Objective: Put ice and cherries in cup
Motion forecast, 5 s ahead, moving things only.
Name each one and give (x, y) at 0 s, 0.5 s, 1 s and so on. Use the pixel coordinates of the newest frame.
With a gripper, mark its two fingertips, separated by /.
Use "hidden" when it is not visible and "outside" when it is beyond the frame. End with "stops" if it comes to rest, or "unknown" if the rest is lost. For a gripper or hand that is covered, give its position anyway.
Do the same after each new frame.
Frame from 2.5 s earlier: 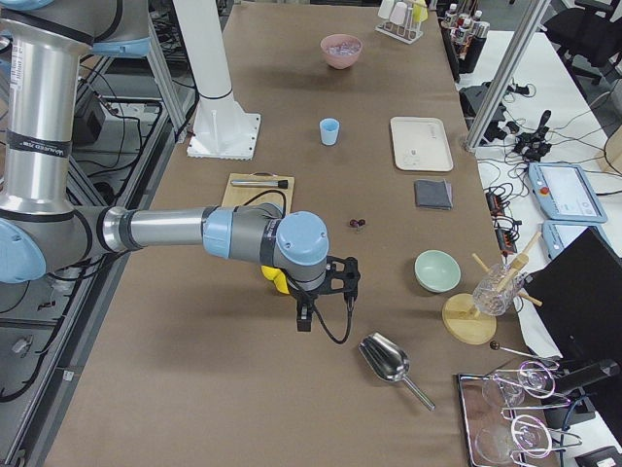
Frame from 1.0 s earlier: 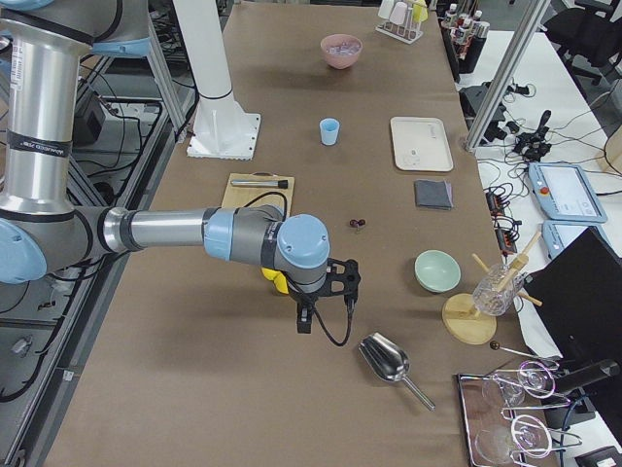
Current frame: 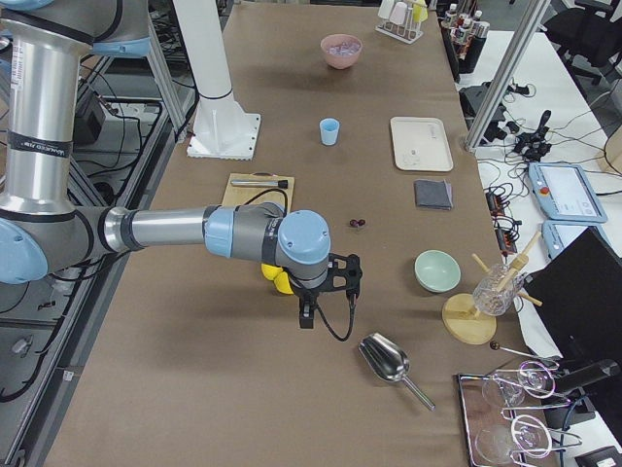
robot's left gripper: outside outside outside outside outside/(342, 7) (351, 26)/(341, 33) (357, 40)/(347, 47) (360, 46)/(351, 54) (359, 49)/(349, 56) stops

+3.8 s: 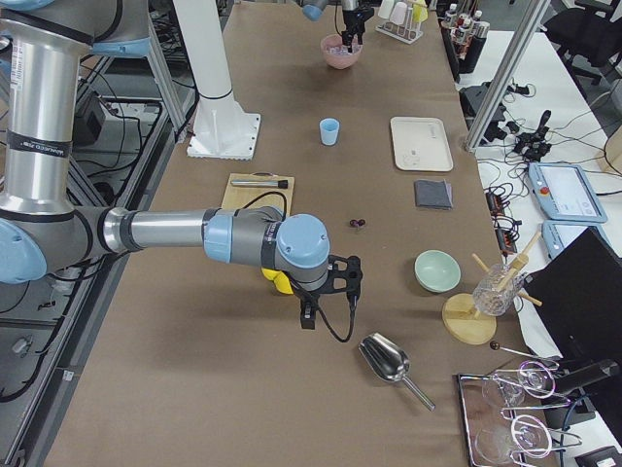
robot's left gripper: (359, 49)/(350, 56) (358, 49)/(348, 56) (356, 52)/(347, 59) (355, 53)/(346, 60) (354, 53)/(345, 60) (353, 56)/(344, 62) (350, 59)/(345, 62) (346, 58)/(346, 58) (347, 55)/(342, 59) stops
robot's right gripper: (313, 283)/(311, 320) (314, 282)/(311, 319) (315, 282)/(312, 318) (315, 281)/(312, 318) (316, 280)/(314, 316) (318, 279)/(316, 316) (319, 278)/(317, 314) stops

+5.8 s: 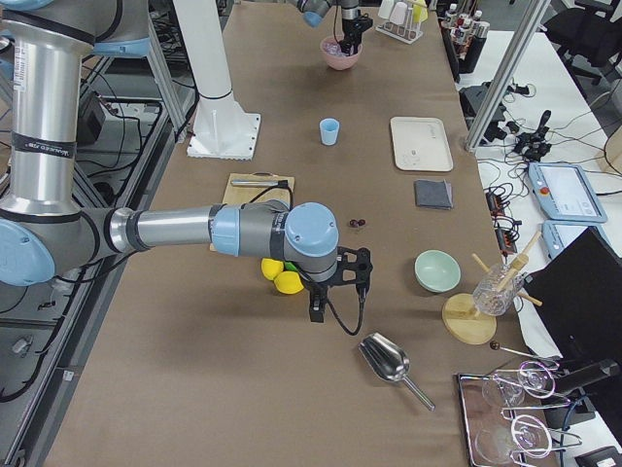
clear ice cube: (351, 54) (352, 53) (354, 52) (356, 45) (358, 44) (355, 69) (333, 103) hidden hidden hidden hidden
robot's left gripper: (355, 59)/(347, 64) (354, 60)/(350, 63) (354, 56)/(351, 58) (351, 43)/(347, 46) (362, 46)/(359, 48) (356, 74)/(353, 75) (335, 106)/(331, 108) (331, 118)/(327, 120) (333, 116)/(327, 121) (339, 103)/(330, 112) (344, 64)/(337, 74)

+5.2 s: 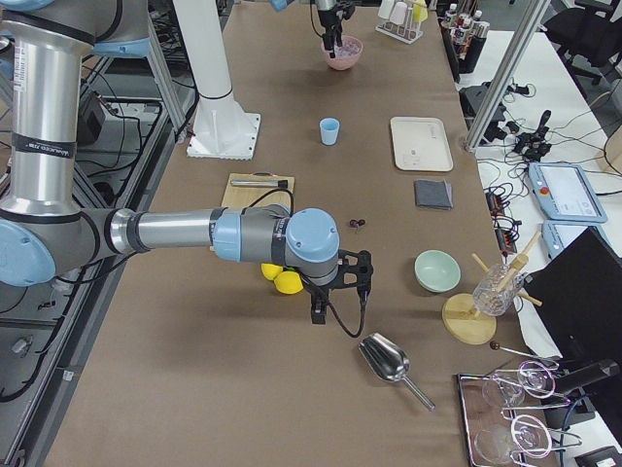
robot's left gripper: (339, 49)/(333, 60) (333, 35)/(328, 44) (340, 31)/(335, 40) (341, 33)/(337, 42) (341, 39)/(338, 46) (339, 45)/(336, 52) (340, 49)/(336, 56) (339, 50)/(336, 56) stops

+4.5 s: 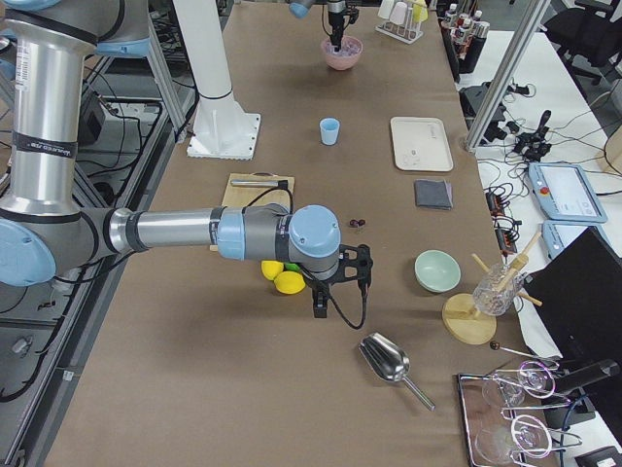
clear ice cube: (336, 51) (336, 51) (336, 51) (336, 51) (336, 51) (337, 50) (337, 50) (345, 42) (349, 43) (342, 69) (334, 94)
robot's left gripper: (338, 52)/(336, 56) (338, 53)/(337, 53) (339, 51)/(337, 53) (339, 50)/(335, 56) (338, 51)/(334, 57) (337, 53)/(335, 56) (337, 53)/(335, 55) (342, 46)/(341, 48) (361, 37)/(360, 39) (363, 55)/(362, 56) (340, 94)/(338, 96)
robot's right gripper: (323, 273)/(323, 309) (323, 274)/(322, 309) (324, 271)/(324, 307) (325, 269)/(325, 304) stops

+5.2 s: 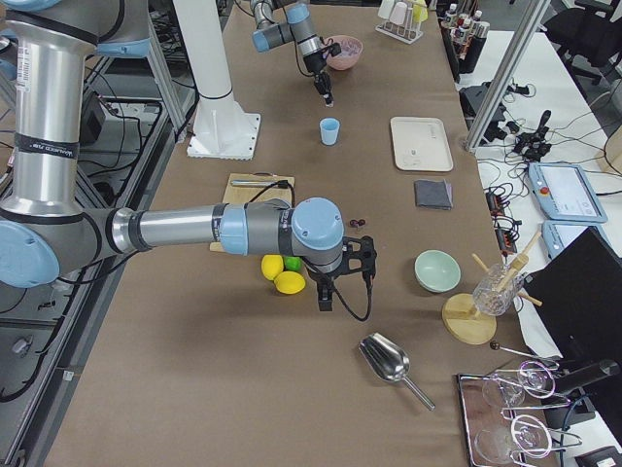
robot's left gripper: (331, 105)/(330, 107) (327, 114)/(326, 116) (330, 117)/(329, 119) (334, 115)/(330, 121) (344, 94)/(341, 101) (350, 50)/(345, 60) (339, 32)/(336, 41) (338, 37)/(334, 46) (344, 44)/(341, 53) (348, 48)/(344, 58) (347, 49)/(344, 59)

